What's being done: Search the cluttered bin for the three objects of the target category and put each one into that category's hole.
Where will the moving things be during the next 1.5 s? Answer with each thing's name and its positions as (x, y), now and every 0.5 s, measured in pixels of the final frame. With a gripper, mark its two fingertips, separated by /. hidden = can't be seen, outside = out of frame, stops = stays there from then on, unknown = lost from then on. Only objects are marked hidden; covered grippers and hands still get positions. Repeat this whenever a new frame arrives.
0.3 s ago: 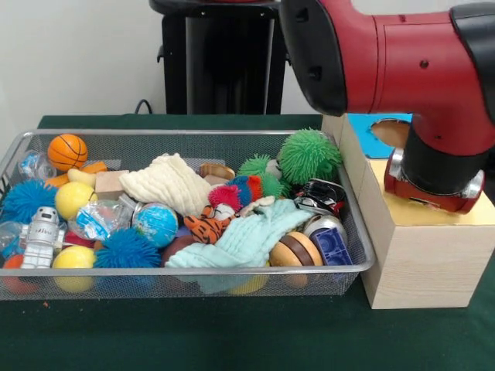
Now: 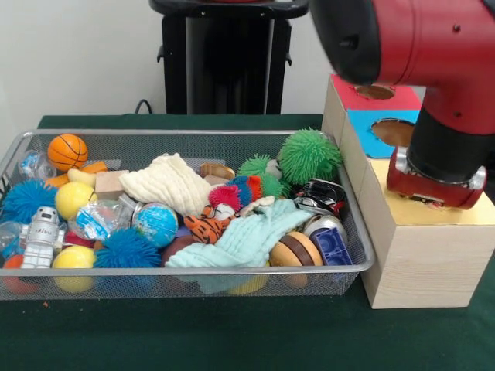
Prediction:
multicolored polka-dot cloth: (427, 209) (429, 198) (432, 190) (433, 187)
black two-finger gripper: (408, 236)/(422, 240) (414, 211)/(429, 214) (410, 185)/(426, 190) (285, 148)/(304, 152)

